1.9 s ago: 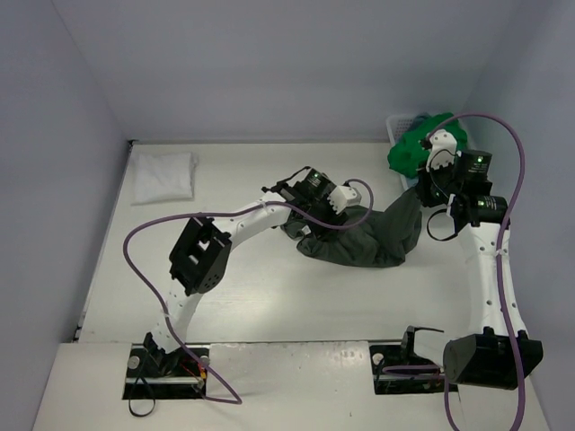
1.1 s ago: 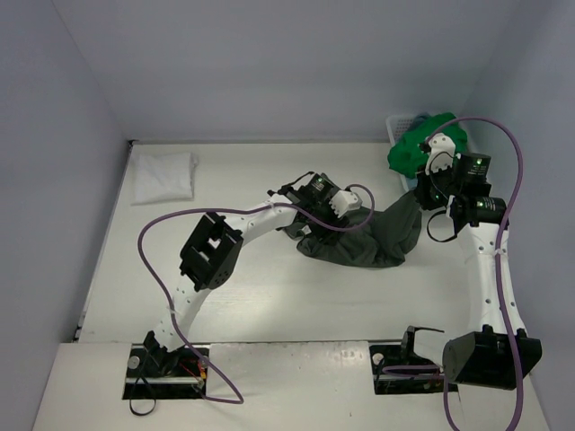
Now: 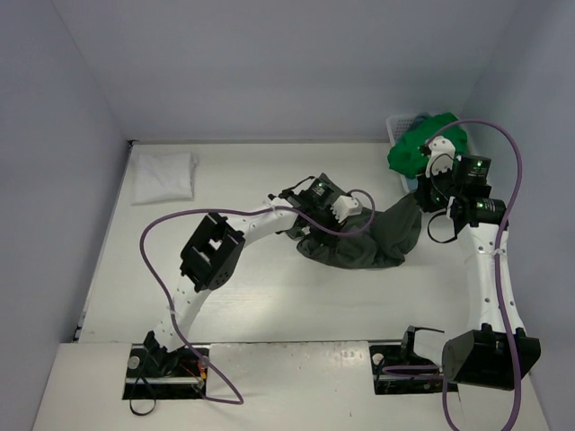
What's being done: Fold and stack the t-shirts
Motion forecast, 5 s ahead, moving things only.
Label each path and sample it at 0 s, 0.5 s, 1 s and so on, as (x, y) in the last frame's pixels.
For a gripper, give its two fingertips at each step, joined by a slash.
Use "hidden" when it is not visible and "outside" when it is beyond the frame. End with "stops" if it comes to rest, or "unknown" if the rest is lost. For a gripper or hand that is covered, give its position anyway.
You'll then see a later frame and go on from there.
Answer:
dark grey t-shirt: (356, 233) (355, 230) (351, 225) (324, 217) (288, 222) (280, 252) (289, 242) (286, 218) (275, 282) (279, 260) (252, 197)
robot's left gripper: (335, 247)/(335, 247) (328, 229)/(328, 229) (314, 217)/(314, 217) (257, 173)/(257, 173) (213, 181)/(213, 181) (187, 189)/(187, 189) (226, 174)/(226, 174) (171, 155)/(171, 155) (153, 209)/(153, 209) (207, 177)/(207, 177) (182, 155)/(182, 155)
robot's right gripper: (417, 195)/(417, 195) (417, 199)/(417, 199) (405, 202)/(405, 202) (410, 189)/(410, 189) (436, 188)/(436, 188) (429, 187)/(429, 187) (408, 194)/(408, 194) (447, 190)/(447, 190) (448, 198)/(448, 198) (413, 204)/(413, 204) (414, 201)/(414, 201)

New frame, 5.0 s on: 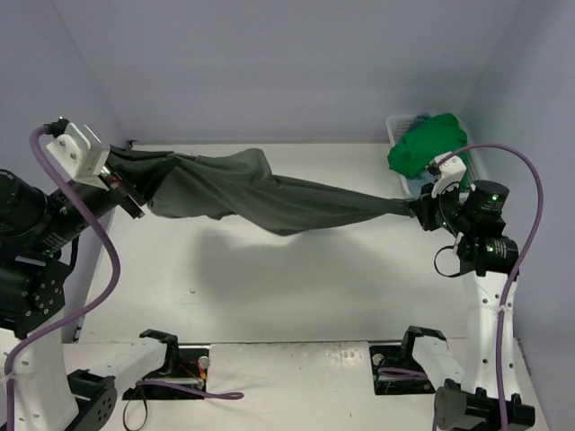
dark grey t-shirt: (250, 191) (250, 229) (254, 218) (260, 204) (261, 206) (260, 206) (258, 206) (255, 206) (255, 206) (255, 206) (254, 197)
robot's left gripper: (181, 154)/(181, 154) (214, 129)/(214, 129) (233, 125)/(233, 125) (246, 116)/(246, 116) (244, 115)/(244, 115) (245, 118)/(245, 118) (238, 116)/(238, 116) (235, 115)/(235, 115) (235, 115)/(235, 115) (235, 115)/(235, 115) (230, 121)/(230, 121)
robot's right gripper: (413, 202)/(413, 202) (380, 227)/(394, 221) (350, 237)/(361, 228) (306, 221)/(315, 207) (313, 241)/(322, 228) (312, 234)/(320, 219) (304, 249)/(307, 234) (296, 240)/(298, 226) (288, 237)/(289, 224) (282, 240)/(282, 239) (319, 194)/(319, 193)

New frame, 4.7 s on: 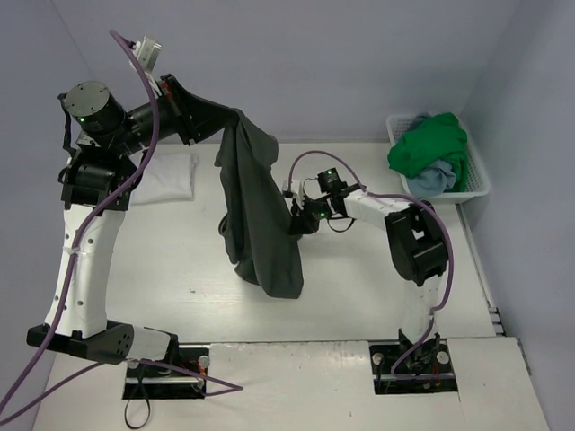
dark grey t-shirt: (257, 207) (252, 190) (235, 179) (188, 180) (210, 176) (223, 170) stops
robot's left gripper: (234, 117)/(234, 117) (212, 109)/(212, 109) (191, 106)/(191, 106) (172, 91)/(172, 91) (190, 87)/(190, 87) (192, 75)/(192, 75) stops
robot's right gripper: (290, 234)/(290, 233) (358, 146)/(359, 146) (368, 166)/(368, 166) (377, 168)/(382, 163) (275, 254)/(277, 244) (260, 259)/(260, 249) (261, 245)/(263, 235) (258, 229)/(260, 219) (259, 232)/(261, 223) (260, 235)/(261, 226) (253, 247)/(253, 238)

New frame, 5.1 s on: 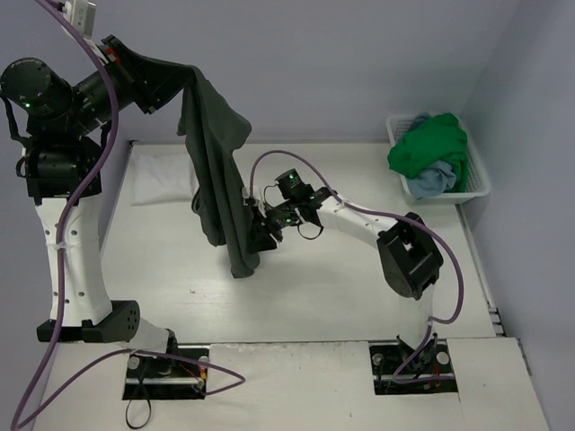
dark grey t-shirt: (220, 169) (219, 171) (226, 181) (246, 188) (268, 199) (265, 238) (260, 231) (259, 235) (270, 268) (277, 240) (273, 180)
robot's left gripper: (191, 75)/(191, 75) (191, 78)/(191, 78) (192, 85)/(192, 85) (195, 109)/(195, 109) (172, 151)/(172, 151) (167, 189)/(167, 189) (174, 170)/(174, 170) (116, 252)/(116, 252) (154, 219)/(154, 219) (194, 169)/(194, 169) (175, 106)/(175, 106)
robot's right gripper: (248, 252)/(248, 245) (247, 251)/(247, 251) (268, 217)/(268, 217) (323, 168)/(323, 168) (406, 152)/(406, 152) (410, 178)/(410, 178) (407, 184)/(407, 184) (449, 205)/(449, 205) (432, 204)/(432, 204) (389, 193)/(389, 193) (408, 147)/(408, 147)

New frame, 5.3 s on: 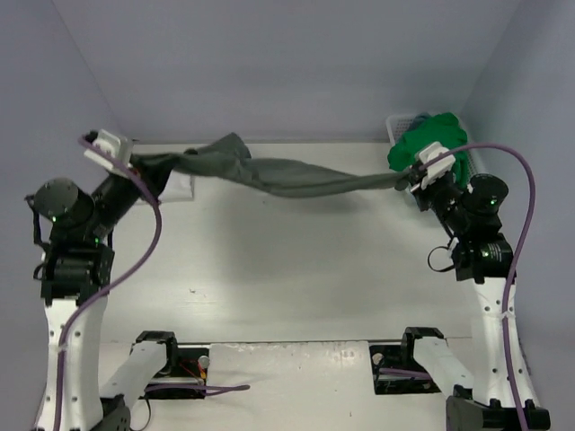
dark grey t-shirt: (265, 171) (263, 217) (261, 263) (266, 282) (276, 256) (272, 240) (271, 258) (271, 265) stops
robot's left gripper: (176, 156)/(176, 156) (165, 168)/(165, 168) (137, 227)/(137, 227) (182, 201)/(182, 201) (198, 182)/(198, 182) (198, 172)/(198, 172) (215, 230)/(215, 230) (212, 246)/(222, 263) (240, 265)/(247, 277) (237, 251)/(244, 263) (235, 251)/(242, 261)
robot's right gripper: (407, 171)/(407, 171) (419, 185)/(419, 185) (438, 212)/(438, 212) (395, 210)/(395, 210) (372, 203)/(372, 203) (365, 196)/(365, 196) (358, 220)/(358, 220) (359, 239)/(365, 228) (358, 240)/(364, 230) (359, 245)/(364, 238) (359, 244)/(363, 237)

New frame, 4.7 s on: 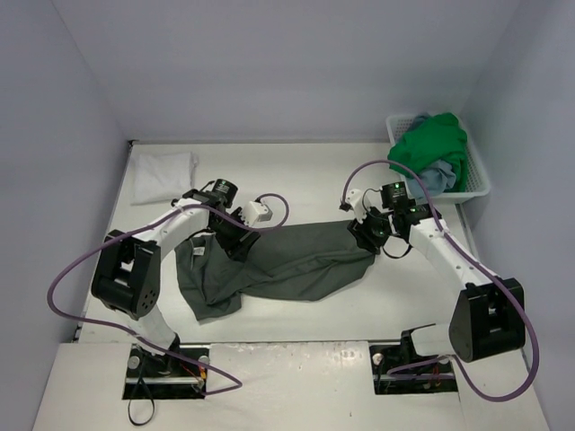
robot's left gripper: (236, 248)/(243, 260) (236, 252)/(243, 262) (235, 265)/(240, 271) (235, 270)/(238, 274) (237, 273)/(237, 273) (239, 243)/(239, 243) (238, 246)/(238, 246) (237, 248)/(237, 248) stops
robot's right gripper: (359, 245)/(363, 238) (359, 244)/(363, 237) (360, 241)/(364, 234) (360, 241)/(364, 234) (360, 241)/(365, 235) (358, 256)/(365, 245) (363, 262)/(373, 245) (364, 263)/(373, 248) (368, 253)/(369, 251) (368, 254)/(372, 248) (371, 249)/(371, 249)

